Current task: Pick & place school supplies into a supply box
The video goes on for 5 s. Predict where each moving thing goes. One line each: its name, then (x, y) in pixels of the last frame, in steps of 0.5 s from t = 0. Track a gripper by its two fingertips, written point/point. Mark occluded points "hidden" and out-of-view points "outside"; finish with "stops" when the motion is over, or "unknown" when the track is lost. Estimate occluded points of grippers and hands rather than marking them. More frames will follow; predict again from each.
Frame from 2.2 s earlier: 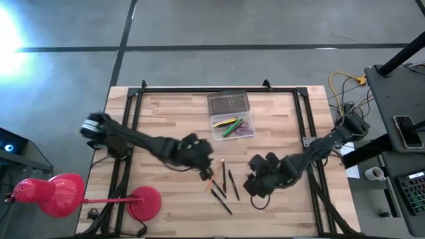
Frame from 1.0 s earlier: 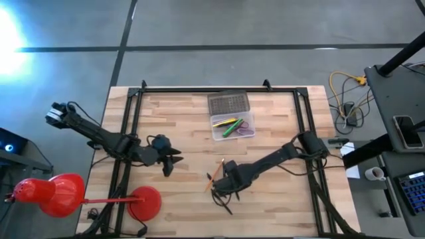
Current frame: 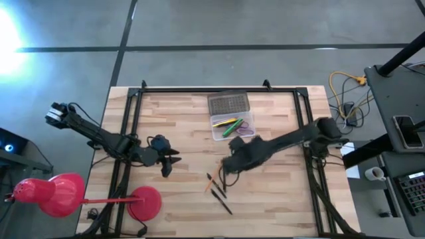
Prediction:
black pen: (240, 162) (236, 148) (233, 134) stops
orange pencil: (214, 175) (214, 175) (214, 175) (214, 175) (214, 175) (214, 175) (214, 175) (215, 175) (216, 172) (218, 153) (226, 134)
robot's left gripper: (180, 154)/(182, 158) (183, 151)/(185, 155) (191, 146)/(194, 148) (201, 142)/(204, 146) (209, 144)/(212, 148) (211, 159)/(213, 163) (214, 165)/(218, 168) (215, 169)/(219, 172) (209, 165)/(211, 167) (206, 152)/(206, 152) (229, 123)/(229, 123)
robot's right gripper: (240, 152)/(240, 152) (239, 122)/(239, 122) (228, 124)/(229, 119) (230, 127)/(231, 119) (249, 120)/(255, 114) (263, 132)/(270, 127) (267, 133)/(273, 127) (270, 135)/(276, 129) (270, 134)/(276, 128) (271, 133)/(277, 127) (276, 130)/(283, 126)

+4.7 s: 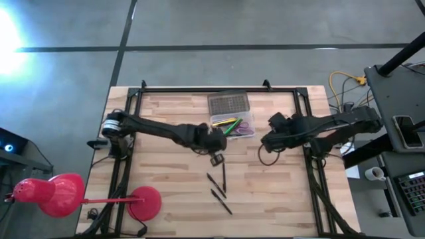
orange pencil: (218, 145) (231, 134) (236, 134) stops
black pen: (224, 177) (224, 177) (224, 177) (224, 177) (224, 177) (223, 176) (221, 175) (220, 174) (224, 156) (231, 126) (234, 133)
black pen: (216, 185) (216, 185) (216, 185) (216, 186) (214, 187) (212, 187) (209, 186) (206, 185) stops
robot's left gripper: (217, 145)/(217, 145) (232, 117)/(232, 117) (220, 138)/(220, 140) (196, 161)/(196, 162) (193, 165)/(194, 166) (193, 165)/(194, 166) (194, 163)/(194, 164) (194, 163)/(194, 164) (194, 163)/(194, 164) (193, 162)/(194, 163) (195, 175)/(195, 179)
robot's right gripper: (273, 131)/(279, 126) (276, 137)/(282, 133) (259, 170)/(261, 163) (238, 177)/(233, 172) (229, 181)/(223, 177) (226, 180)/(221, 176) (222, 179)/(217, 175) (222, 175)/(220, 172) (227, 166)/(227, 166) (238, 129)/(239, 127) (238, 135)/(238, 127)

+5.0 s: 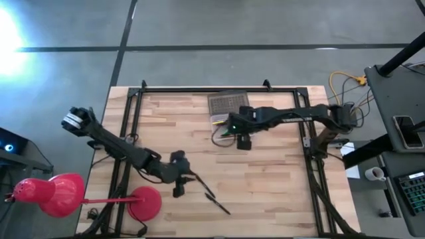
black pen: (205, 185) (205, 185) (205, 184) (209, 158) (218, 124) (225, 124) stops
black pen: (217, 203) (217, 203) (217, 203) (217, 203) (217, 203) (217, 203) (217, 203) (217, 203) (220, 190) (233, 142) (232, 123)
robot's left gripper: (195, 175)/(195, 179) (203, 184)/(201, 188) (206, 182)/(204, 186) (209, 163)/(209, 164) (229, 122)/(230, 124) (223, 155)/(221, 162) (218, 204)/(213, 211) (223, 206)/(219, 212) (217, 193)/(216, 193) (237, 137)/(237, 137) (230, 121)/(231, 122)
robot's right gripper: (238, 135)/(238, 127) (253, 152)/(255, 140) (254, 157)/(258, 144) (263, 158)/(266, 147) (266, 158)/(272, 148) (272, 165)/(277, 155) (273, 166)/(277, 156) (273, 166)/(277, 156) (274, 166)/(278, 156) (283, 155)/(289, 147) (283, 154)/(289, 146)

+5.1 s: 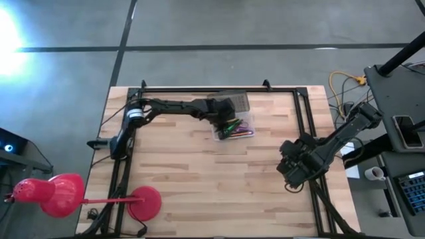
black pen: (232, 135) (232, 135) (232, 135) (233, 137) (234, 145) (236, 149) (236, 149) (236, 149) (236, 147) hidden hidden
orange pencil: (236, 135) (236, 135) (236, 135) (236, 137) (237, 145) (239, 149) (239, 149) (239, 149) (239, 147) hidden hidden
black pen: (234, 133) (234, 133) (234, 133) (235, 135) (236, 144) (238, 147) (238, 147) (238, 147) (238, 146) hidden hidden
black pen: (228, 123) (228, 123) (228, 123) (228, 126) (229, 135) (230, 138) (230, 138) (230, 138) (230, 137) hidden hidden
black pen: (229, 125) (229, 127) (228, 128) (229, 130) (230, 139) (230, 143) (230, 143) (230, 143) (230, 141) hidden hidden
plastic supply box with grey lid: (231, 116) (231, 116) (231, 116) (231, 117) (230, 125) (230, 129) (230, 129) (230, 128) (232, 128) (231, 130) (231, 131)
robot's left gripper: (227, 123)/(228, 125) (225, 121)/(226, 125) (216, 98)/(218, 103) (214, 110)/(215, 115) (215, 128)/(217, 132) (211, 99)/(214, 104) (209, 94)/(212, 97) (214, 103)/(217, 104) (225, 109)/(227, 110) (236, 137)/(237, 140) (233, 146)/(235, 149)
robot's right gripper: (283, 154)/(289, 146) (266, 142)/(273, 135) (245, 124)/(252, 121) (236, 134)/(243, 131) (237, 139)/(243, 134) (258, 145)/(265, 142) (251, 154)/(259, 152) (247, 151)/(255, 150) (248, 148)/(255, 146) (248, 144)/(255, 141) (253, 149)/(259, 146)

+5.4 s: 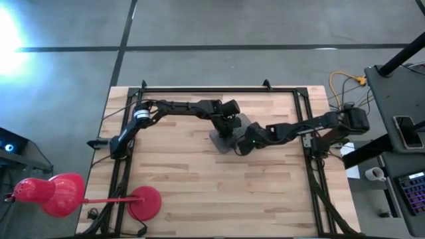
robot's left gripper: (232, 148)/(233, 150) (233, 146)/(234, 150) (233, 122)/(234, 127) (223, 145)/(223, 152) (186, 133)/(185, 138) (173, 141)/(173, 145) (169, 137)/(169, 141) (170, 135)/(169, 139) (172, 139)/(173, 142) (173, 143)/(175, 146) (173, 145)/(174, 149)
robot's right gripper: (243, 145)/(250, 142) (244, 144)/(250, 141) (265, 129)/(266, 125) (288, 146)/(284, 140) (280, 137)/(278, 130) (278, 136)/(277, 130) (271, 134)/(270, 128) (274, 125)/(273, 120) stops

